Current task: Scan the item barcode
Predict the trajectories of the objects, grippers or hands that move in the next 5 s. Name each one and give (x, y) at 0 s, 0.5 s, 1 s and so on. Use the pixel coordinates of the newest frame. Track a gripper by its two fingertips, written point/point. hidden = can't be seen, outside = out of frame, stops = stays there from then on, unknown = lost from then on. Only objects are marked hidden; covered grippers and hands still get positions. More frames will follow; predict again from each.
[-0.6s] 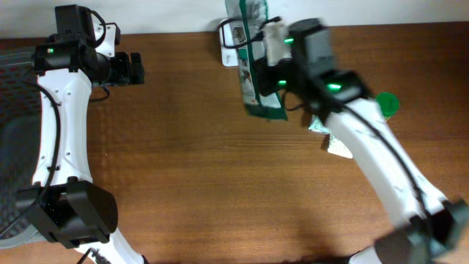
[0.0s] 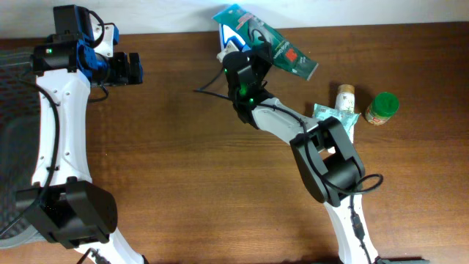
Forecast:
green and white pouch: (266, 43) (267, 41) (268, 40) (269, 39) (346, 84) (373, 123) stops
robot's right gripper: (268, 45)/(268, 45) (281, 42)/(281, 42) (275, 41)/(275, 41) (272, 42)/(272, 42) (343, 85)/(343, 85) (369, 117)/(378, 117) (353, 68)/(384, 71) (350, 105)/(405, 91) (422, 126)/outside (359, 123)/(408, 119) (337, 153)/(376, 149)

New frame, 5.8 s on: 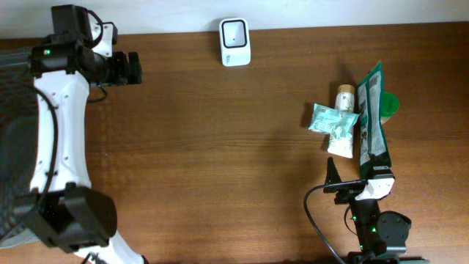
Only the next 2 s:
robot's left gripper: (103, 74)/(141, 70) (101, 118)/(142, 117) (114, 161)/(155, 164) (116, 165)/(157, 169) (116, 165)/(157, 169)

